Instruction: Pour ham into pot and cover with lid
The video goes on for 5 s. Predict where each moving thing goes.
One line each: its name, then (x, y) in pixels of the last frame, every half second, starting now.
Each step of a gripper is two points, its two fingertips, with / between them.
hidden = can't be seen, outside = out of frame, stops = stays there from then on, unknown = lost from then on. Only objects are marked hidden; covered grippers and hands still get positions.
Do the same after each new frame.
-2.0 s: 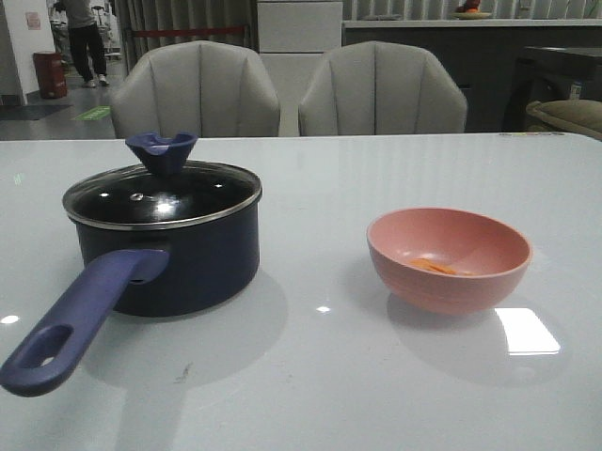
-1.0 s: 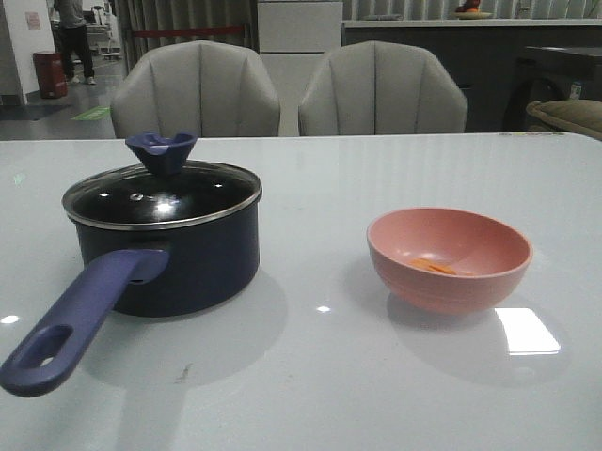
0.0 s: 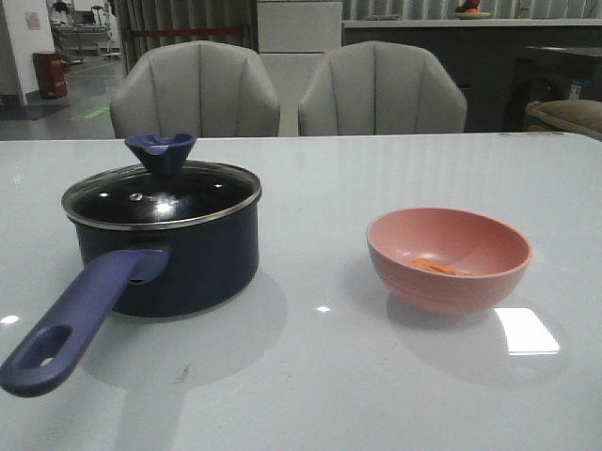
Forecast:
glass lid with blue knob: (162, 187) (162, 187) (162, 187) (162, 187) (162, 187) (162, 187) (162, 187) (162, 187) (162, 187) (147, 164) (124, 128)
robot's left gripper: outside outside outside outside outside (154, 131)/(224, 124) (190, 170)/(256, 168) (199, 186)/(263, 185) (207, 209)/(267, 208) (211, 209)/(261, 208) (186, 150)/(238, 149)

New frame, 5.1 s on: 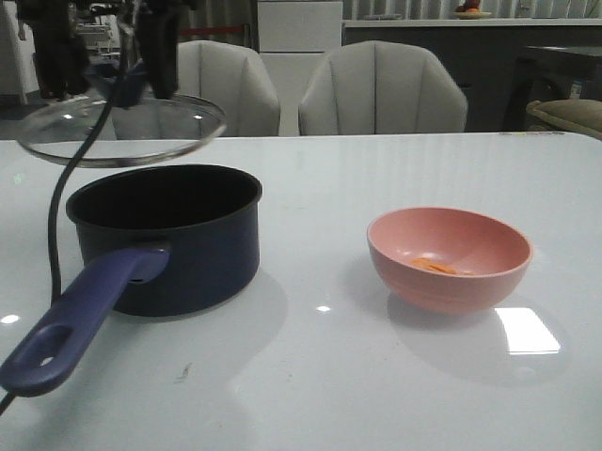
glass lid with blue knob: (121, 123) (6, 119) (0, 202) (0, 250) (0, 258) (0, 263) stops
robot's left gripper: (162, 140)/(215, 141) outside outside outside/(13, 306) outside/(27, 295) outside/(41, 133) outside outside stops

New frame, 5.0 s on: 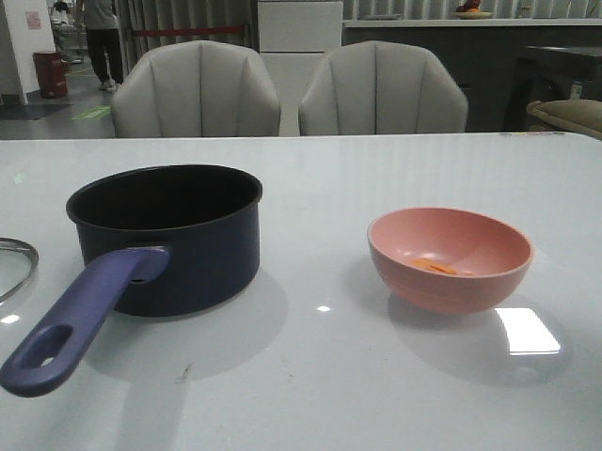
pink bowl: (450, 260) (453, 256) (456, 251) (432, 222) (295, 110) (206, 71) (184, 104) (161, 137) (169, 94) (125, 34) (247, 46)
orange ham slices: (437, 270) hidden hidden hidden (223, 68) hidden hidden hidden hidden hidden hidden
robot's right gripper: outside (532, 149)/(589, 156) (490, 229)/(533, 234) (487, 202)/(507, 206) (332, 21)/(351, 25) outside outside (163, 37)/(169, 14) (218, 11)/outside outside outside

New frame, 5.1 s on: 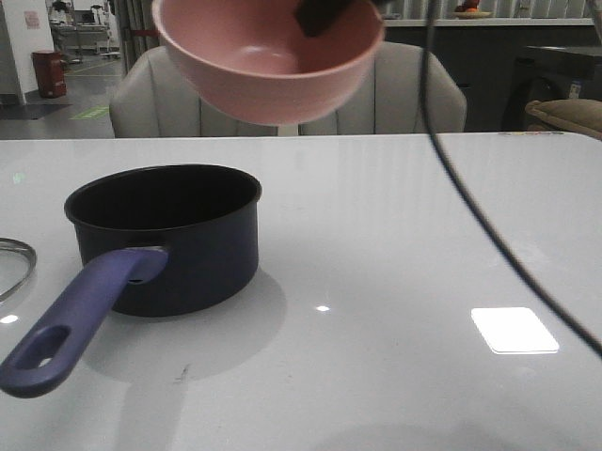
pink bowl: (268, 49) (348, 140) (427, 229) (429, 238) (430, 248) (432, 255) stops
robot's right gripper: outside (480, 96)/(499, 97) (465, 181)/(484, 182) (465, 179)/(498, 179) outside outside stops

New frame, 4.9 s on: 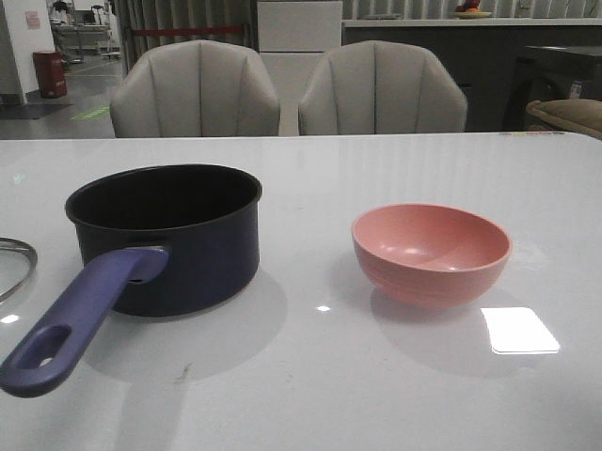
glass lid with blue knob: (0, 263) (0, 263) (0, 263) (0, 263) (0, 214) (46, 131) (132, 107) (148, 140) (164, 174) (163, 181) (159, 183)
robot's left gripper: outside outside/(13, 261) outside/(29, 302) outside/(21, 323) outside/(19, 308) (40, 127)/(91, 124) (185, 135)/(233, 134) (204, 198)/(250, 199) (212, 205)/(258, 205) (203, 207)/(250, 209) (198, 213)/(257, 217)

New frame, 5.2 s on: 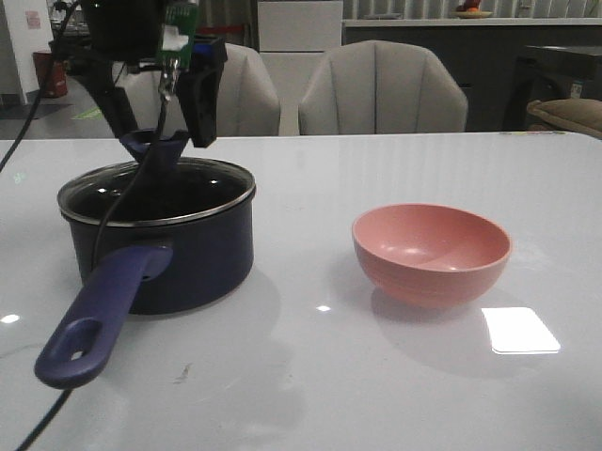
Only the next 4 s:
robot's left gripper: (206, 181)/(263, 183) (187, 66)/(238, 63) outside outside outside stops

